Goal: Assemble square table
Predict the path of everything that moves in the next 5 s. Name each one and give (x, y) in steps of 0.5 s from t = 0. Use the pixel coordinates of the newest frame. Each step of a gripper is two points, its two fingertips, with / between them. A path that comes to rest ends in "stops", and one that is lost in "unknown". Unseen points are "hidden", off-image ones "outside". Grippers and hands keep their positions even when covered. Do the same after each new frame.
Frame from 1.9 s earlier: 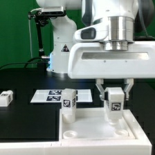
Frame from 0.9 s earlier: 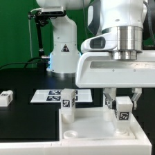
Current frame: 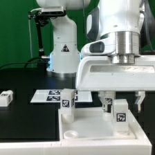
gripper: (112, 112)/(132, 111) (107, 104)/(136, 103) (107, 98)/(137, 97) (105, 98)/(135, 97) (104, 102)/(135, 100) (108, 106)/(135, 105) (115, 106)/(128, 106) (115, 106)/(127, 107) (116, 105)/(124, 109) (112, 104)/(129, 110) (106, 105)/(135, 109)

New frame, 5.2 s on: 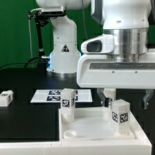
white table leg: (121, 117) (121, 117) (121, 117) (120, 117) (120, 118) (123, 118) (124, 119) stops
white square tabletop: (95, 126) (95, 126) (95, 126) (95, 126) (96, 126) (98, 126) stops
white table leg: (68, 105) (68, 105) (68, 105) (68, 105) (69, 105) (71, 106) stops
white table leg: (109, 104) (109, 104) (109, 104) (109, 104) (110, 104) (113, 105) stops
gripper: (107, 106)/(137, 108) (108, 108)/(137, 105) (107, 109)/(129, 106) (112, 108)/(124, 107) (113, 107)/(126, 108) (117, 107)/(127, 110) (116, 106)/(132, 113) (111, 106)/(137, 113) (110, 109)/(141, 111) (110, 111)/(138, 109) (117, 110)/(129, 109)

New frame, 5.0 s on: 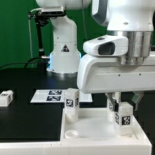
gripper: (117, 110)/(129, 109) (116, 110)/(130, 110) (119, 109)/(131, 112) (124, 108)/(132, 113) (121, 107)/(140, 115) (115, 108)/(143, 114) (111, 111)/(142, 113) (111, 113)/(140, 111) (119, 112)/(132, 112) (118, 112)/(132, 113) (119, 111)/(130, 115)

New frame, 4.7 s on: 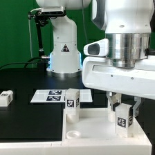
gripper: (118, 112)/(131, 114) (121, 110)/(129, 115) (120, 108)/(136, 117) (117, 109)/(143, 116) (116, 111)/(146, 114) (115, 113)/(144, 112) (121, 113)/(134, 113) (119, 113)/(133, 114) (118, 111)/(128, 115) (120, 111)/(126, 116) (115, 108)/(134, 118)

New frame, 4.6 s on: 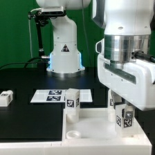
white table leg: (124, 120) (125, 120) (125, 120) (126, 120) (125, 120) (124, 121) (118, 120) (114, 120) stops
white square tabletop: (100, 127) (100, 127) (100, 127) (100, 127) (99, 126) (99, 126) (94, 125) (91, 125) stops
white table leg: (73, 106) (73, 106) (73, 106) (73, 106) (73, 105) (73, 105) (72, 103) (71, 102) stops
gripper: (120, 111)/(126, 116) (114, 108)/(135, 118) (112, 109)/(141, 115) (111, 111)/(141, 113) (112, 112)/(137, 112) (118, 111)/(131, 112) (110, 109)/(123, 113) (105, 105)/(126, 111) (70, 76)/(98, 79) (71, 77)/(99, 80) (21, 83)/(46, 84)

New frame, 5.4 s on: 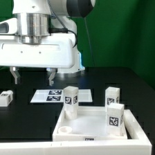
white table leg: (6, 98) (6, 98) (6, 98) (6, 98) (6, 98) (6, 98) (6, 98) (5, 98) (8, 96) (18, 89) (21, 88)
gripper: (22, 84)/(46, 85) outside/(20, 93) (0, 93)/(23, 94) outside/(11, 96) outside/(12, 97) outside/(9, 96) outside/(11, 100) outside/(7, 100) outside/(7, 100) (13, 87)/(23, 87) (11, 91)/(21, 91)

